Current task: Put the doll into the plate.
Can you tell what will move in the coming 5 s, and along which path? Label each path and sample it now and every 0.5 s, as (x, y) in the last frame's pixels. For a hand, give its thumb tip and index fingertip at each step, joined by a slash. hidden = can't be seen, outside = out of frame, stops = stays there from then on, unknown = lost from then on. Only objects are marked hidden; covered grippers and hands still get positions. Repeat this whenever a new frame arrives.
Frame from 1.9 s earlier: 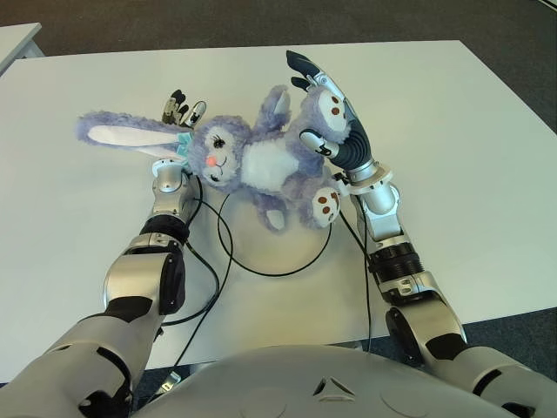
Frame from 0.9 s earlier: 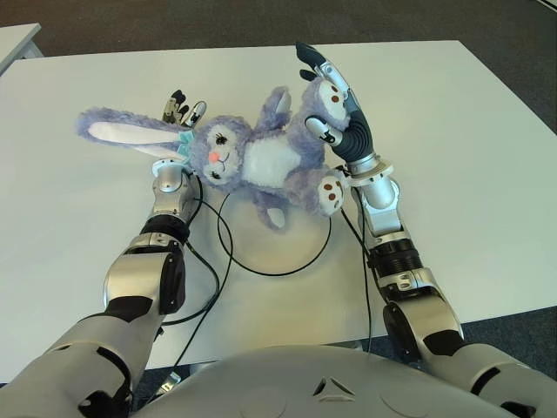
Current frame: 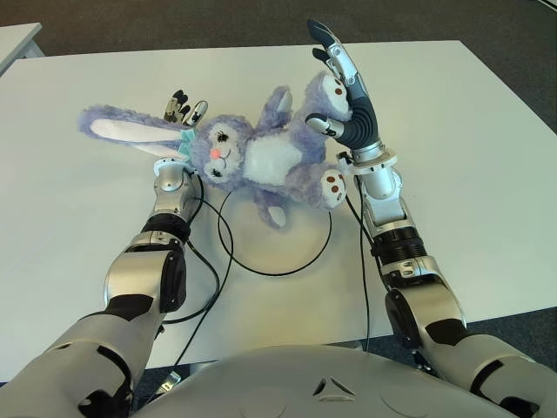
purple plush bunny doll: (247, 151) (248, 148) (249, 147) (248, 155) (247, 163) (246, 169) stops
right robot hand: (308, 118)/(309, 21) (310, 112)/(310, 17) (313, 104)/(313, 15) (332, 62)/(336, 3) (351, 52)/(348, 0) (366, 52)/(358, 0) (366, 55)/(372, 0) (367, 55)/(371, 0) (376, 46)/(370, 0) (372, 46)/(364, 0) (357, 52)/(356, 1)

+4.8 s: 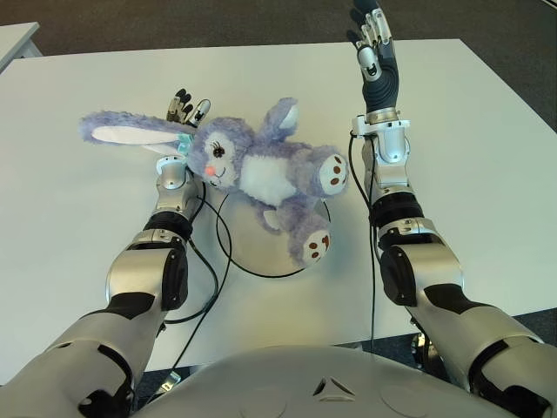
right robot hand: (364, 49)/(359, 0) (348, 56)/(352, 4) (339, 63)/(347, 14) (332, 70)/(342, 26) (327, 76)/(340, 38) (324, 82)/(337, 53) (325, 85)/(339, 62) (325, 89)/(340, 71) (326, 92)/(341, 80) (325, 96)/(341, 87) (324, 98)/(340, 91)

